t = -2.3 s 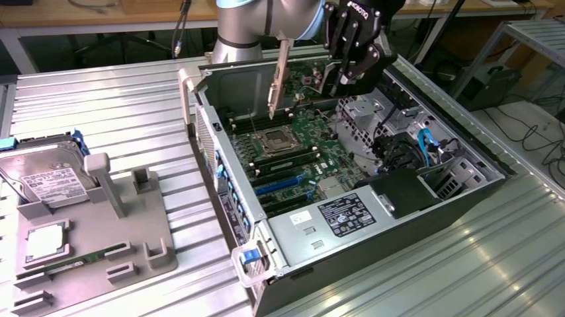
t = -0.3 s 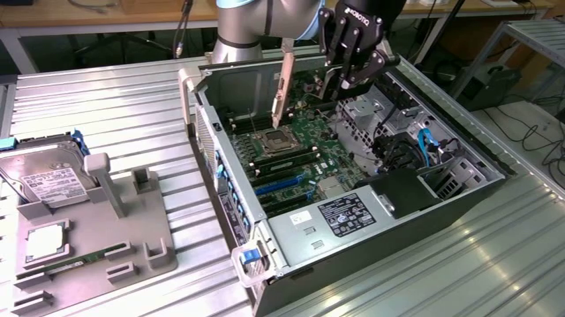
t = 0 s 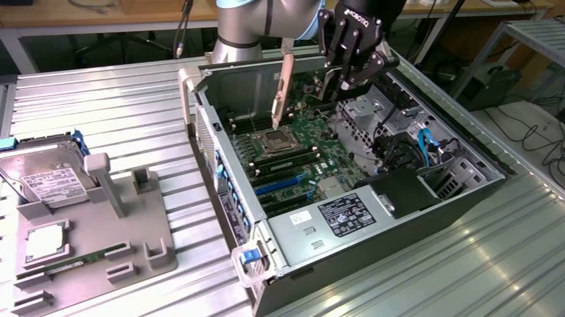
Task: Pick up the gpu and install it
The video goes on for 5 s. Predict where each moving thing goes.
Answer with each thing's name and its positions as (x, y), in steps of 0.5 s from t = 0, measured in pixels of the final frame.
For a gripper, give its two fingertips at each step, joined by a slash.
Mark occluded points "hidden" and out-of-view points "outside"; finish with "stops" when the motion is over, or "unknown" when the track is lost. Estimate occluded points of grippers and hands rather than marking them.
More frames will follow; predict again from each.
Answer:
green graphics card with fan: (328, 85) (328, 86) (327, 87) (327, 88) (326, 90) (325, 93) (325, 95) (324, 98) (323, 100) stops
gripper: (329, 92)/(336, 99) (329, 93)/(336, 100) (328, 94)/(336, 102) (328, 96)/(335, 103) (327, 98)/(334, 105) (327, 99)/(334, 107) (326, 102)/(333, 109) (325, 105)/(332, 112) (324, 107)/(331, 115) stops

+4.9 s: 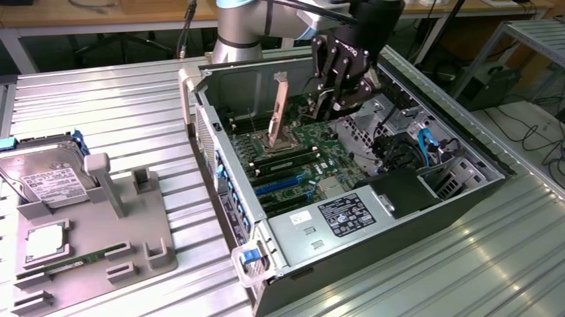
green graphics card with fan: (322, 103) (322, 105) (321, 107) (320, 109) (320, 110) (320, 112) (319, 115) (318, 117) (317, 120) (316, 122) (316, 125)
gripper: (323, 110)/(329, 118) (322, 112)/(329, 120) (322, 113)/(328, 121) (321, 115)/(328, 123) (321, 117)/(327, 124) (320, 118)/(326, 126) (319, 121)/(325, 129) (318, 124)/(324, 131) (317, 126)/(324, 133) stops

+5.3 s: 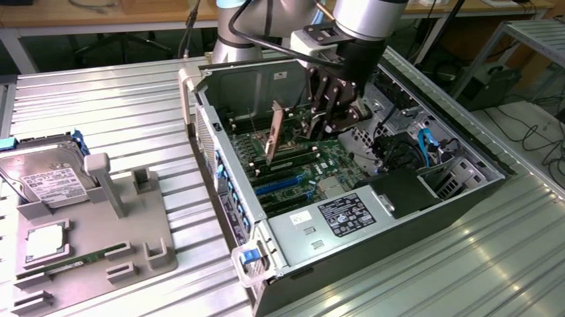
green graphics card with fan: (315, 126) (314, 129) (313, 131) (312, 134) (311, 137) (310, 138) (309, 140) (309, 142) (306, 144) (303, 146) (300, 148)
gripper: (316, 131)/(322, 138) (315, 134)/(321, 141) (314, 136)/(319, 144) (312, 139)/(318, 147) (311, 142)/(317, 149) (310, 144)/(315, 151) (310, 145)/(315, 152) (308, 147)/(314, 154) (306, 148)/(311, 156) (303, 151)/(308, 158) (300, 153)/(305, 160)

